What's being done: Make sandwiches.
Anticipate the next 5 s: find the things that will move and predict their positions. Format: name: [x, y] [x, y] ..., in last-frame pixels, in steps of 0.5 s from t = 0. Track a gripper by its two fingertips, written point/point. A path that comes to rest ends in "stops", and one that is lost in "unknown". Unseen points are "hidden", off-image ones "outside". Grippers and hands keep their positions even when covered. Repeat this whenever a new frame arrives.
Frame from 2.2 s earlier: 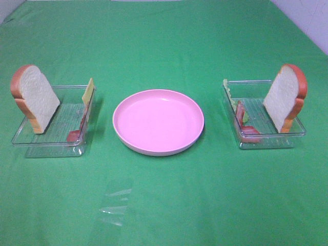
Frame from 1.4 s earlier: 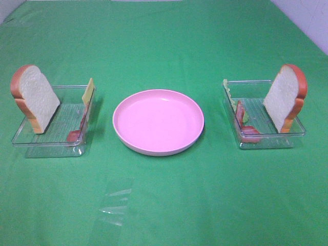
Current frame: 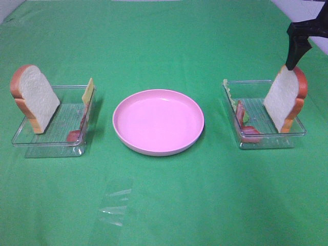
white bread slice: [285, 98] [285, 99] [286, 99] [286, 93] [289, 60] [279, 37] [219, 53] [169, 81] [151, 96] [149, 107] [153, 110]
right gripper: [290, 70]/[327, 70] [289, 79]/[320, 78] [288, 88]/[311, 85] [288, 88]/[305, 85] [292, 54]/[308, 55] [283, 29]/[299, 34] [224, 48]/[239, 53] [173, 77]/[187, 81] [154, 92]/[168, 96] [151, 103]/[164, 106] [153, 103]/[173, 108]

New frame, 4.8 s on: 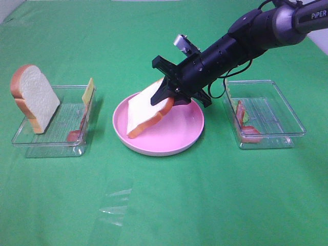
white bread slice: [150, 108] [157, 113] [163, 120] stops
pale green lettuce leaf: [235, 103] [235, 103] [235, 103] [235, 103] [235, 103] [235, 103] [236, 103] [236, 103] [228, 68] [192, 56] [155, 71]
right gripper: [151, 105]/[165, 107] [158, 99]/[186, 108] [195, 73]/[229, 72] [203, 81]/[236, 80] [211, 89]/[244, 88] [218, 94]/[244, 93] [224, 95]/[239, 94] [229, 97]/[234, 96] [229, 61]/[233, 60] [197, 45]/[201, 46] [160, 58]/[163, 60]

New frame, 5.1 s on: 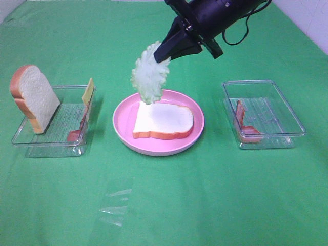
pale green lettuce leaf: [150, 73] [128, 91] [138, 109] [148, 113] [157, 117] [160, 119] stops
right gripper: [155, 60]/[158, 63] [133, 80]/[136, 82] [146, 100]/[149, 103] [155, 102]/[162, 103] [164, 100]/[178, 100] [175, 77]/[214, 76] [216, 80]/[261, 75] [225, 97]/[270, 98] [223, 118]/[262, 119] [228, 119]/[253, 119] [232, 120]/[250, 119]

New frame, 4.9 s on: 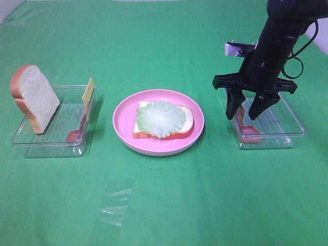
bacon strip: [244, 125] [245, 125] [229, 92] [154, 84] [140, 94] [143, 106] [152, 113] [158, 116] [161, 117] stops
right gripper: [230, 119]/[252, 119] [239, 120]/[244, 119] [230, 81]/[234, 82] [155, 69]/[159, 70] [145, 80]/[148, 81] [153, 96]/[156, 96] [167, 106]/[170, 105] [166, 105]/[180, 102] [167, 84]/[208, 74] [253, 49]/[302, 47] [290, 39]/[327, 38]

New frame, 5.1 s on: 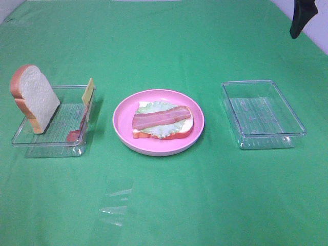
left gripper: outside outside outside outside outside outside outside outside [0, 96]/[13, 97] [28, 105]/[86, 108] [51, 111]/[104, 115]

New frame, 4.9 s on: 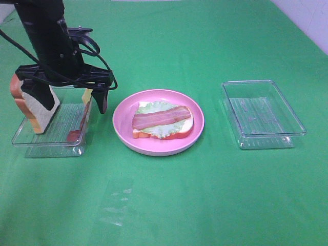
bacon strip: [80, 127] [80, 127] [80, 127] [80, 126] [81, 122] [82, 118] [134, 87] [179, 85] [196, 106] [176, 113] [166, 116]
left gripper: [50, 110]/[103, 113] [55, 116]/[105, 121] [63, 120]/[99, 123] [71, 122]/[92, 124] [76, 117]/[89, 118] [81, 111]/[85, 111] [130, 82]/[134, 80] [175, 82]/[178, 79] [188, 100]/[192, 98] [161, 106]/[164, 105] [141, 104]/[160, 106]

